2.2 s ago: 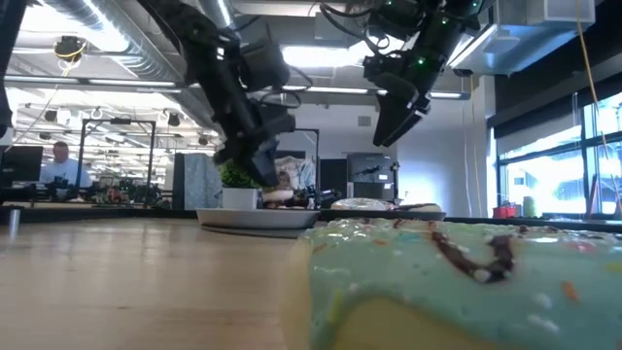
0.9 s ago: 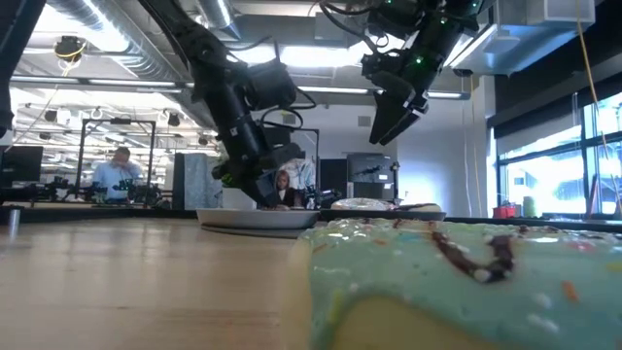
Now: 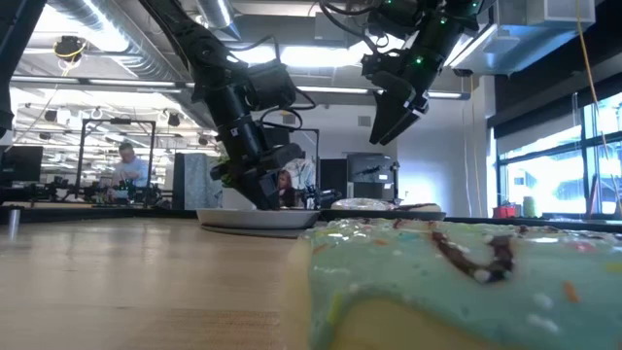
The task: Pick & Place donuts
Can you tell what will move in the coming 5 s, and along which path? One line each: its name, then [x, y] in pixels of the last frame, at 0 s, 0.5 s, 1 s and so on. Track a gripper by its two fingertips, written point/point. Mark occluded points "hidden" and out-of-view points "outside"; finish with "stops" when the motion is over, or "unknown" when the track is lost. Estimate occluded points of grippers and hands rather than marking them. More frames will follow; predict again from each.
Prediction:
small white-frosted donut: hidden hidden hidden hidden hidden hidden [68, 126] [181, 123] [254, 152] [249, 191] [247, 207]
robot's left gripper: [268, 209]/[276, 209] [271, 134]/[275, 126] [34, 109]/[7, 88] outside outside outside outside [223, 115]/[224, 115] [251, 165]/[252, 165] [242, 203]/[243, 203] [242, 207]/[243, 207]

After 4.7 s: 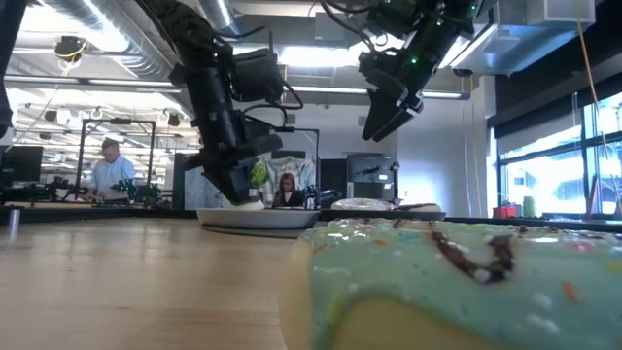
robot's left gripper: [242, 207]/[243, 207] [240, 207]/[243, 207] [236, 207]/[244, 207] [230, 208]/[240, 207] [259, 161]/[269, 157] [233, 108]/[234, 98] [187, 27]/[174, 1] [168, 8]/outside [165, 15]/outside outside [202, 10]/outside
robot's right gripper: [364, 138]/[375, 140] [364, 138]/[375, 140] [364, 138]/[375, 140] [364, 138]/[375, 140] [362, 134]/[368, 138] [375, 73]/[354, 95] outside/[366, 56] [408, 197]/[352, 224] [427, 254]/[380, 264] [431, 267]/[395, 273] [413, 267]/[395, 273]

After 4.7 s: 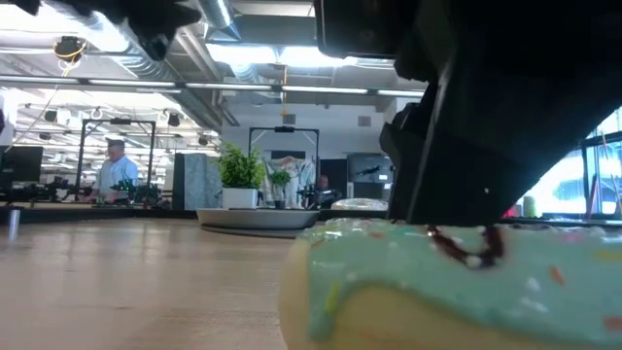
mint-frosted donut with sprinkles: [465, 291] [460, 283] [435, 238] [381, 138] [359, 99] [385, 152] [385, 174] [378, 181] [379, 196] stops
robot's left gripper: [197, 14]/outside [190, 25]/[181, 10] [165, 54]/[157, 41] [156, 67]/[149, 53] [163, 79]/[158, 68] [163, 80]/[159, 69] [166, 88]/[165, 78] stops
robot's right gripper: [420, 267]/[391, 272] [411, 268]/[395, 272] [402, 266]/[397, 272] [354, 194]/[358, 205] [364, 82]/[368, 86] [382, 144]/[384, 144] [383, 172]/[384, 173] [374, 176]/[375, 177] [375, 194]/[376, 195] stops

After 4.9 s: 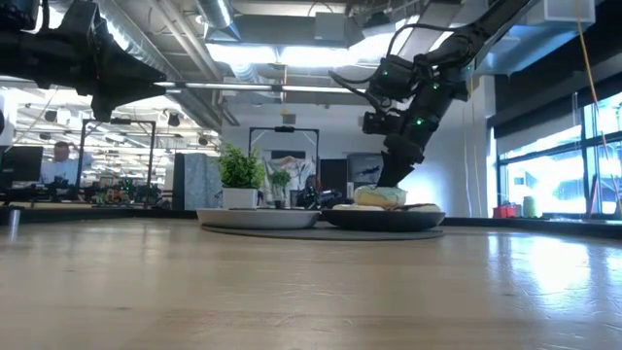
robot's left gripper: [166, 91]/[166, 81] [165, 92]/[166, 83] [164, 96]/[164, 86] [159, 60]/[152, 47] [163, 68]/[156, 55] [165, 87]/[160, 76] [168, 94]/[164, 84] [170, 98]/[167, 88] stops
robot's right gripper: [375, 195]/[376, 195] [371, 187]/[375, 186] [364, 132]/[368, 138] [441, 10]/[425, 37] [494, 11]/[468, 42] [509, 34]/[484, 62] [502, 59]/[483, 79] [496, 86]/[481, 98] stops

